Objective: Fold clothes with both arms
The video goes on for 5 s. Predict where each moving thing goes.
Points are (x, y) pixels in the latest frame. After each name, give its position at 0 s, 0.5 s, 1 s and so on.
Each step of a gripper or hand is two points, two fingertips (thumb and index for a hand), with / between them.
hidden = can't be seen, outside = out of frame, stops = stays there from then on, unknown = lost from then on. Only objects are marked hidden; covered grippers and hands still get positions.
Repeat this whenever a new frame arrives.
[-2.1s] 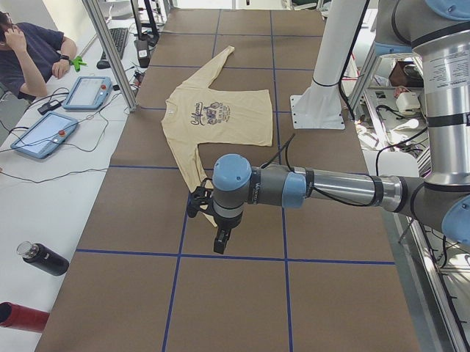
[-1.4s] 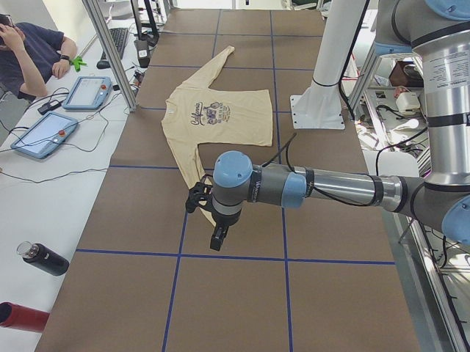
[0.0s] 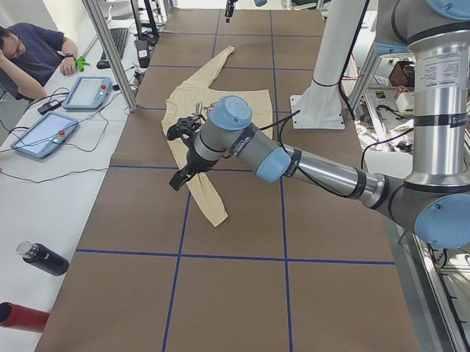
robot's right gripper: (227, 22)/(225, 16) (226, 40)/(226, 35) (228, 46)/(227, 41) (226, 49)/(226, 45) (226, 49)/(226, 46) (227, 48)/(227, 46) (227, 49)/(227, 47) (226, 47)/(226, 47) (217, 38)/(217, 38) (199, 38)/(199, 38) (181, 57)/(181, 57)

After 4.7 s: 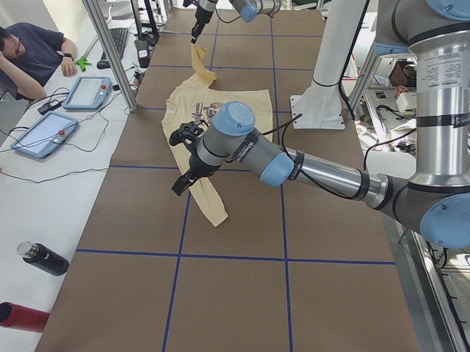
robot's left gripper: (178, 192)/(198, 177) (178, 196)/(198, 180) (178, 203)/(197, 186) (177, 203)/(197, 186) (176, 201)/(196, 185) (183, 196)/(203, 181) (197, 201)/(213, 185) (204, 209)/(217, 192) (213, 215)/(224, 198) (218, 218)/(228, 204) (219, 218)/(225, 209)
robot's right gripper: (194, 42)/(194, 41) (178, 67)/(178, 67) (178, 88)/(178, 88) (172, 92)/(179, 88) (172, 84)/(184, 75) (186, 69)/(193, 60) (208, 46)/(209, 37) (220, 33)/(218, 25) (226, 26)/(224, 20) stops

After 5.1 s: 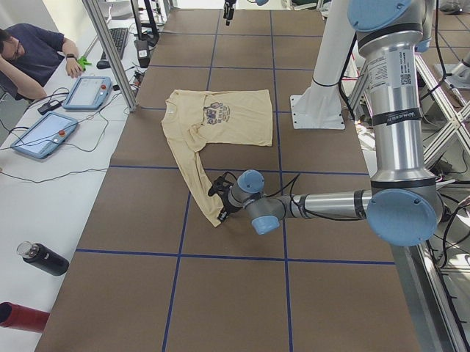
pale yellow long-sleeve shirt: (211, 132) (211, 132) (211, 132) (211, 132) (211, 129) (212, 125) (213, 122) (214, 119) stops
robot's left gripper: (219, 218)/(225, 210) (220, 219)/(226, 211) (221, 219)/(226, 212) (224, 214)/(224, 214) (219, 199)/(220, 198) (197, 153)/(197, 153) (194, 103)/(194, 103) (206, 84)/(206, 84) (213, 80)/(214, 78) (214, 81)/(217, 71) (223, 100)/(228, 88)
robot's right gripper: (227, 26)/(224, 19) (227, 26)/(224, 19) (227, 26)/(224, 19) (226, 26)/(224, 19) (226, 26)/(224, 19) (226, 26)/(223, 20) (225, 26)/(223, 20) (225, 26)/(223, 20) (225, 26)/(223, 20) (220, 28)/(219, 23) (229, 46)/(230, 41)

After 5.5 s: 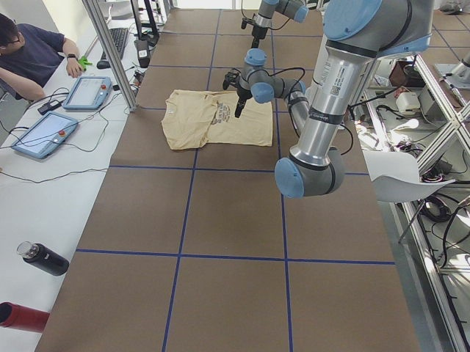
hand on the left: outside outside outside outside outside (9, 46)/(12, 42) (7, 45)/(8, 39) (16, 40)/(14, 35) (45, 49)/(48, 50) (38, 43)/(42, 44) (18, 33)/(22, 32)
hand on the right: (68, 73)/(73, 78) (68, 73)/(73, 78) (68, 73)/(73, 78) (68, 73)/(73, 78) (68, 73)/(73, 78) (68, 73)/(73, 78) (68, 73)/(73, 78) (67, 71)/(72, 75) (64, 59)/(62, 59) (65, 58)/(63, 59) (67, 60)/(68, 64)
robot's left gripper: (241, 122)/(246, 109) (260, 137)/(261, 123) (264, 142)/(265, 131) (269, 143)/(269, 136) (270, 147)/(271, 139) (270, 147)/(271, 140) (271, 142)/(271, 141) stops
robot's right gripper: (253, 63)/(254, 57) (258, 67)/(260, 61) (259, 68)/(260, 61) (259, 68)/(261, 62) (260, 69)/(261, 62) (260, 69)/(262, 62) (261, 70)/(262, 63) (264, 81)/(266, 74) (264, 88)/(265, 85) (263, 90)/(264, 86) (262, 92)/(263, 88)

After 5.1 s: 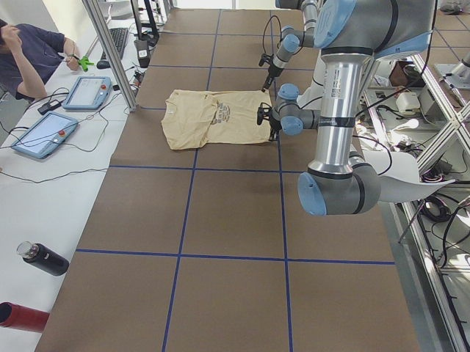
pale yellow long-sleeve shirt: (215, 119) (215, 119) (215, 119) (215, 119) (220, 117) (231, 112) (241, 108) (234, 112) (226, 117) (222, 120) (222, 120)
robot's left gripper: (270, 141)/(270, 140) (271, 141)/(271, 140) (271, 140)/(271, 140) (270, 141)/(270, 140) (270, 139)/(270, 139) (278, 118)/(278, 118) (292, 99)/(292, 98) (269, 107)/(269, 107) (230, 113)/(230, 112) (212, 122)/(212, 122) (204, 137)/(204, 137)
robot's right gripper: (262, 92)/(263, 88) (263, 92)/(264, 88) (263, 92)/(264, 89) (264, 92)/(265, 90) (264, 91)/(264, 91) (264, 75)/(264, 75) (279, 51)/(279, 51) (261, 58)/(261, 58) (228, 59)/(228, 59) (205, 71)/(205, 71) (198, 84)/(199, 84)

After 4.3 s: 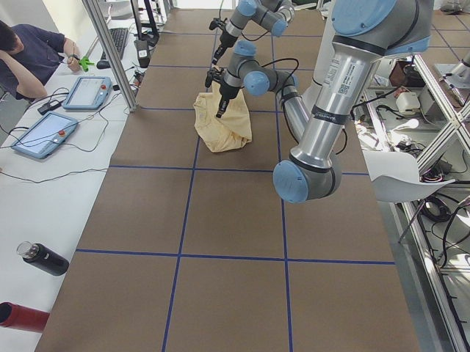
robot's left gripper: (219, 117)/(219, 117) (207, 130)/(207, 130) (202, 140)/(203, 139) (204, 131)/(211, 121) (202, 133)/(215, 124) (186, 175)/(203, 163) (199, 239)/(212, 217) (234, 254)/(241, 228) stops
robot's right gripper: (214, 63)/(214, 63) (200, 80)/(200, 80) (197, 86)/(199, 84) (196, 76)/(201, 68) (210, 41)/(210, 32) (225, 12)/(222, 4) (244, 3)/outside (252, 5)/outside stops

